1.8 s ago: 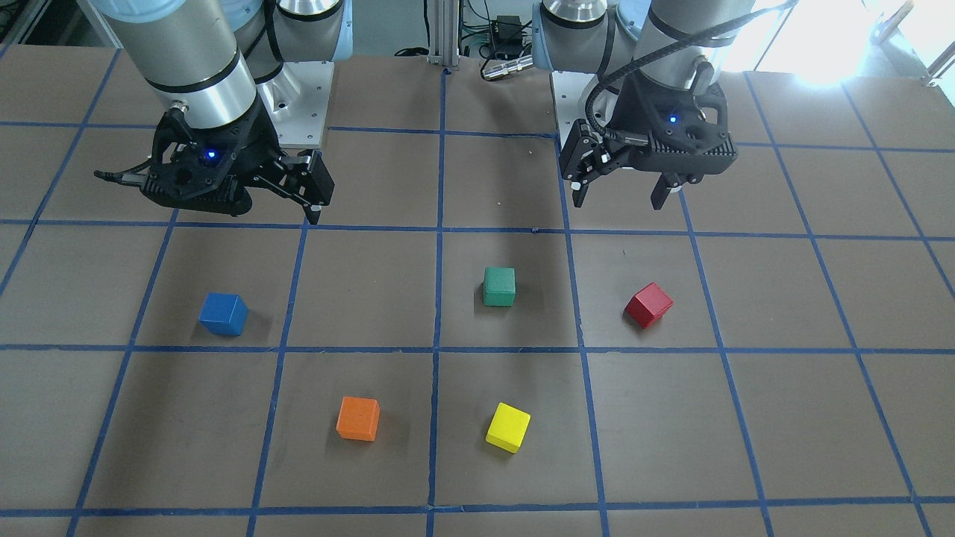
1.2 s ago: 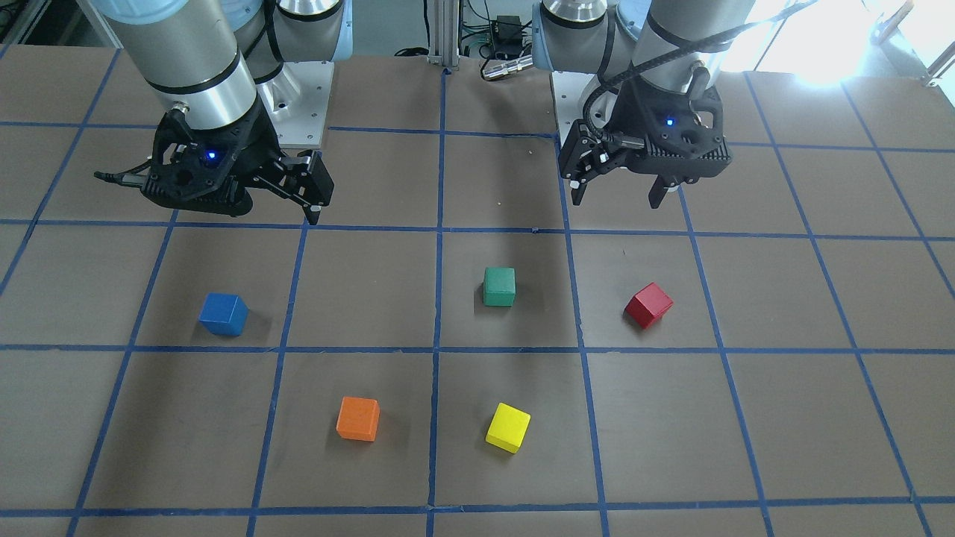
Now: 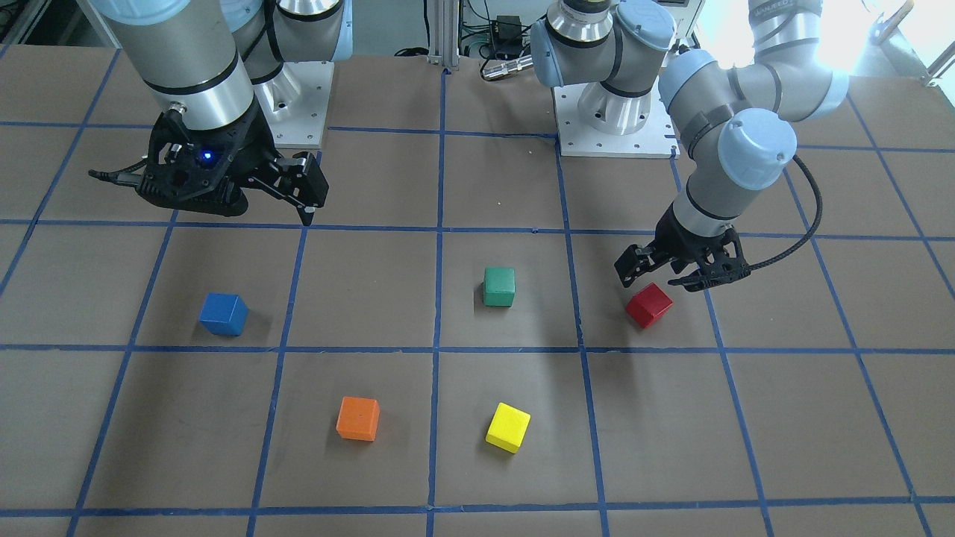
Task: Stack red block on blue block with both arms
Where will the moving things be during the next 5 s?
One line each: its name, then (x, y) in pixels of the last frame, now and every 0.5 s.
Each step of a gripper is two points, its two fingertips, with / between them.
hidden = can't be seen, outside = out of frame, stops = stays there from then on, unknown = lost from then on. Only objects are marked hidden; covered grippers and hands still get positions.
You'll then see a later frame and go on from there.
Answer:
red block: (648, 304) (651, 306) (654, 307) (655, 309) (560, 306) (473, 303) (447, 306) (420, 308) (412, 309) stops
robot's left gripper: (670, 270)/(625, 282) (673, 282)/(629, 297) (670, 293)/(629, 308) (669, 304)/(643, 312) (613, 308)/(580, 311) (482, 298)/(449, 298) (435, 303)/(404, 302) (430, 307)/(394, 305) (456, 304)/(400, 303) (567, 291)/(506, 292) (667, 250)/(603, 250)
robot's right gripper: (308, 220)/(235, 212) (308, 220)/(235, 211) (309, 220)/(238, 211) (310, 220)/(239, 211) (310, 221)/(239, 212) (299, 221)/(227, 212) (296, 220)/(223, 211) (296, 220)/(223, 211) (300, 219)/(228, 209) (339, 228)/(271, 217) (427, 274)/(368, 262)

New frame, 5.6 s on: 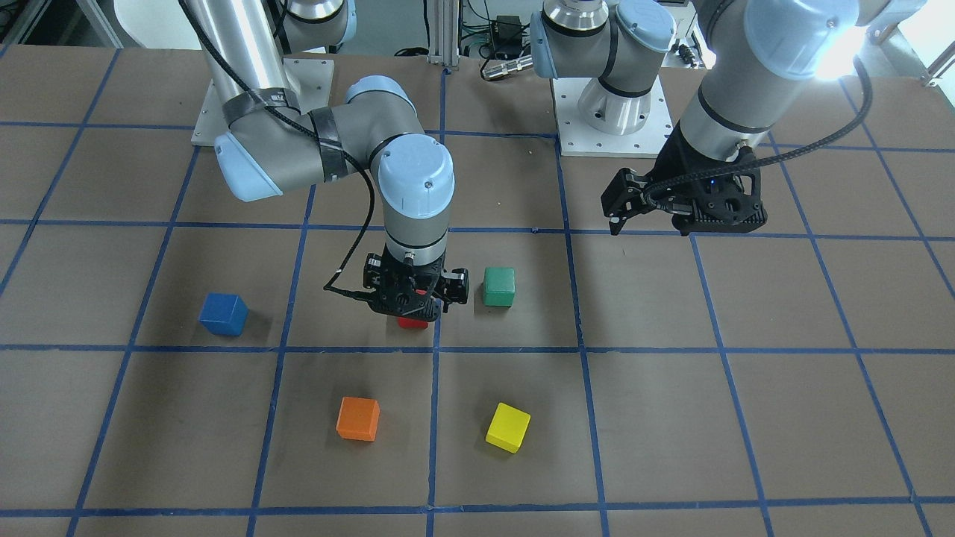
red block: (412, 309) (394, 308) (377, 307) (335, 304) (234, 300) (198, 297) (202, 298) (205, 299) stops
robot's right gripper: (444, 306)/(389, 296) (439, 312)/(387, 305) (421, 318)/(388, 315) (354, 310)/(320, 306) (237, 313)/(200, 309) (213, 307)/(178, 304) (211, 309)/(176, 304) (216, 309)/(183, 303) (215, 311)/(182, 304) (218, 311)/(185, 305) (223, 313)/(190, 307)

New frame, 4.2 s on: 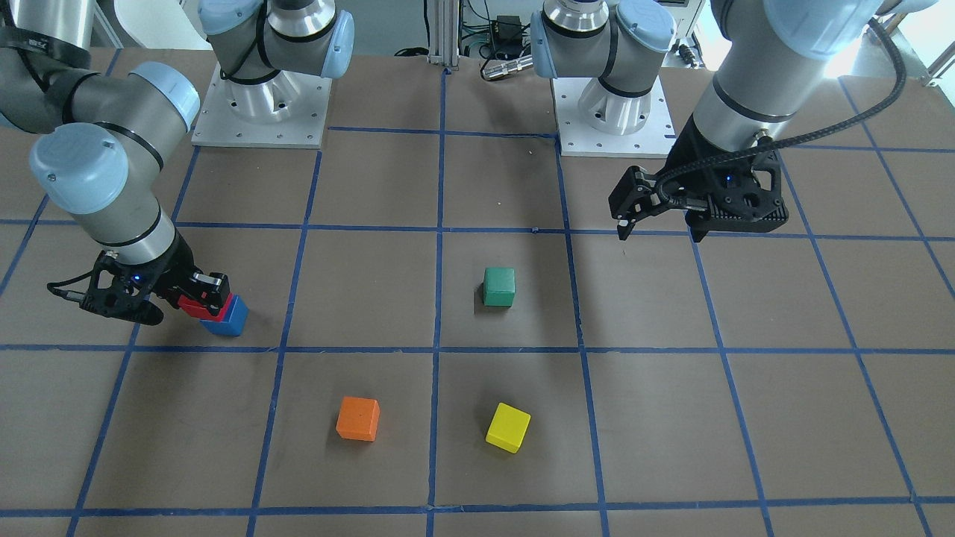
robot's left gripper: (689, 237)/(622, 235) (689, 237)/(622, 235) (689, 237)/(622, 235) (689, 238)/(622, 236) (688, 241)/(621, 239) (688, 241)/(622, 239) (695, 226)/(626, 224) (703, 214)/(632, 212) (676, 225)/(605, 222) (665, 240)/(595, 236) (663, 240)/(593, 236)
robot's right gripper: (216, 311)/(183, 304) (221, 312)/(188, 305) (222, 315)/(189, 309) (222, 315)/(190, 309) (227, 313)/(180, 305) (204, 309)/(142, 298) (225, 257)/(155, 246) (270, 242)/(197, 231) stops

